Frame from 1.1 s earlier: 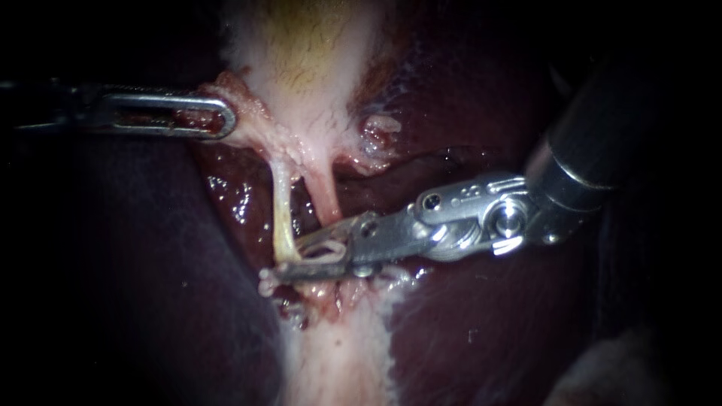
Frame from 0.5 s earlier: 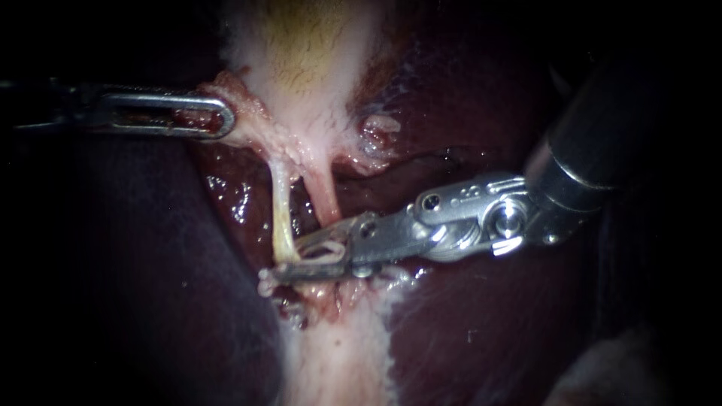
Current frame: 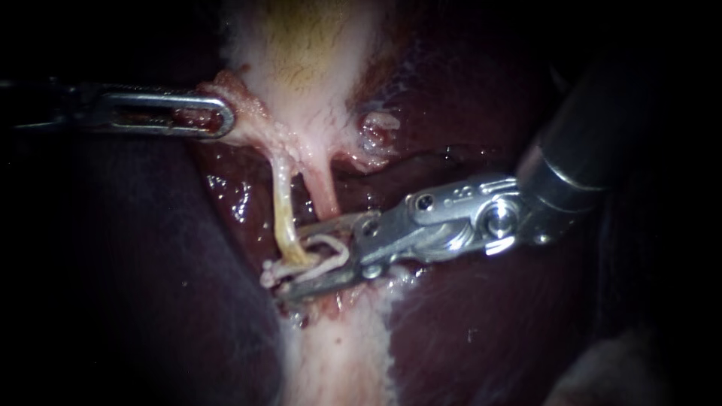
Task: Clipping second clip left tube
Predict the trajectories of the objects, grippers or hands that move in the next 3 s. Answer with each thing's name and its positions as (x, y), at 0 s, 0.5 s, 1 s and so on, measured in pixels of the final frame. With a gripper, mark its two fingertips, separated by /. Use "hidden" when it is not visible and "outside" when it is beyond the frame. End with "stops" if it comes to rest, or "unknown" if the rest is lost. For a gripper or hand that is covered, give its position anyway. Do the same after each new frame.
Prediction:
white surgical clip: (306, 261) (310, 254) (303, 255) (294, 275) (284, 295) (275, 310) (270, 303)
yellowish tissue tube: (285, 222) (293, 219) (296, 218) (288, 225) (279, 233) (273, 239) (275, 237)
right gripper: (281, 299)/(269, 261) (281, 285)/(274, 240) (271, 283)/(272, 238) (258, 308)/(258, 253) (246, 332)/(244, 268) (235, 347)/(233, 282) (229, 321)/(228, 291)

